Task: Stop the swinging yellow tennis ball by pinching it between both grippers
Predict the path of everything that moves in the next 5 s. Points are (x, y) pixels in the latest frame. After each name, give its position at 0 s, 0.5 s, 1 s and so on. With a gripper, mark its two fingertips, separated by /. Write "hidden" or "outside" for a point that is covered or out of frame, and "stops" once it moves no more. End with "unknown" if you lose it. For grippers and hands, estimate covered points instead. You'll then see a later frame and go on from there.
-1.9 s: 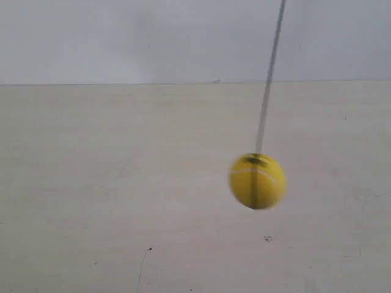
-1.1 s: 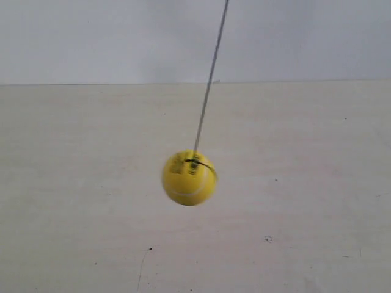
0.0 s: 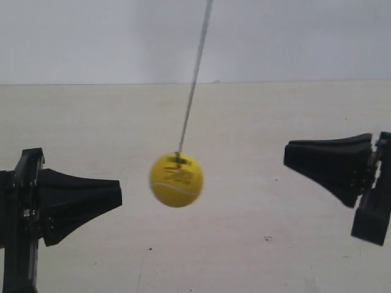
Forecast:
yellow tennis ball: (177, 180) (280, 181) (222, 181) (246, 217) (246, 228) (233, 218) (246, 227) (238, 210) (231, 218) (227, 227) (228, 227)
robot's left gripper: (123, 190)/(123, 193) (129, 196)/(129, 199) (129, 195)/(130, 198) (153, 217)/(153, 221) (161, 231)/(161, 236) (179, 230)/(179, 234) (199, 219)/(200, 223) (199, 219)/(200, 223) (200, 227)/(200, 232) (199, 232)/(200, 236) (200, 234)/(200, 239)
robot's right gripper: (282, 154)/(282, 154) (250, 197)/(250, 197) (250, 193)/(250, 193) (244, 193)/(244, 193) (244, 195)/(244, 195) (243, 195)/(243, 195) (246, 194)/(246, 194) (283, 173)/(283, 173) (257, 220)/(257, 220) (253, 221)/(253, 221) (253, 219)/(253, 219)

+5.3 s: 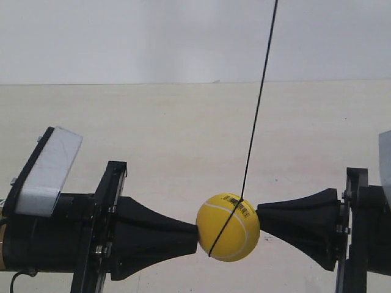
yellow tennis ball: (228, 227) (228, 226) (227, 224) (227, 224) (227, 224) (261, 219) (231, 225) (233, 234) (225, 233) (225, 235) (226, 239)
robot's left gripper: (200, 235)/(200, 240) (200, 234)/(200, 239) (200, 229)/(200, 234) (200, 229)/(200, 234) (200, 229)/(200, 234) (197, 220)/(198, 225) (197, 223)/(198, 227) (199, 222)/(199, 227) (198, 213)/(198, 217) (198, 217)/(198, 221) (198, 225)/(199, 229)
robot's right gripper: (252, 219)/(252, 219) (252, 219)/(252, 219) (252, 219)/(252, 219) (252, 219)/(252, 219) (252, 219)/(252, 219) (272, 199)/(272, 199) (285, 198)/(285, 198) (266, 232)/(266, 232) (255, 246)/(255, 246) stops

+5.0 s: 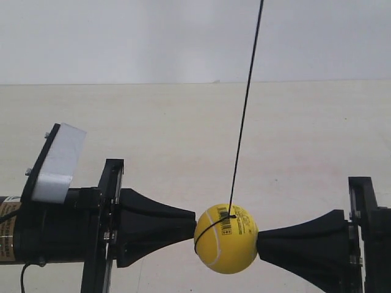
yellow tennis ball: (226, 239) (238, 252) (236, 253) (235, 248) (242, 249) (239, 250) (242, 243) (243, 254) (239, 251) (251, 241) (256, 235)
robot's left gripper: (198, 225)/(199, 229) (190, 214)/(191, 217) (184, 200)/(185, 203) (140, 157)/(142, 159) (70, 118)/(73, 120) outside outside stops
robot's right gripper: (255, 246)/(255, 246) (276, 216)/(276, 216) (288, 209)/(288, 209) (323, 166)/(323, 166) outside outside stops

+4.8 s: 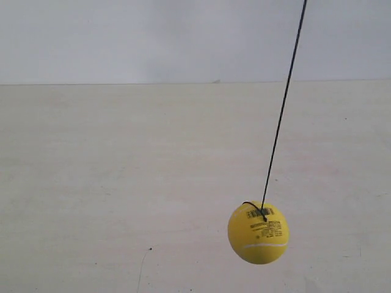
yellow tennis ball: (258, 233) (253, 237) (268, 240) (269, 247) (267, 246) (265, 243) (263, 247) (262, 253) (256, 268) stops

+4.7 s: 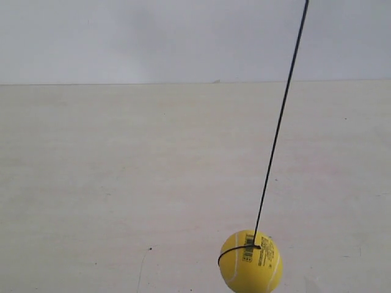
yellow tennis ball: (251, 263) (255, 270) (251, 261) (235, 261) (233, 280) (234, 266) (237, 273) (240, 282) (241, 282) (242, 277) (244, 271)

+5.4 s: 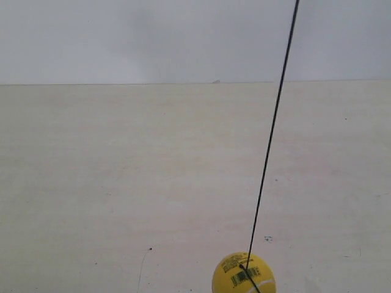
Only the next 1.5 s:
yellow tennis ball: (244, 287) (241, 281) (239, 274) (236, 269)

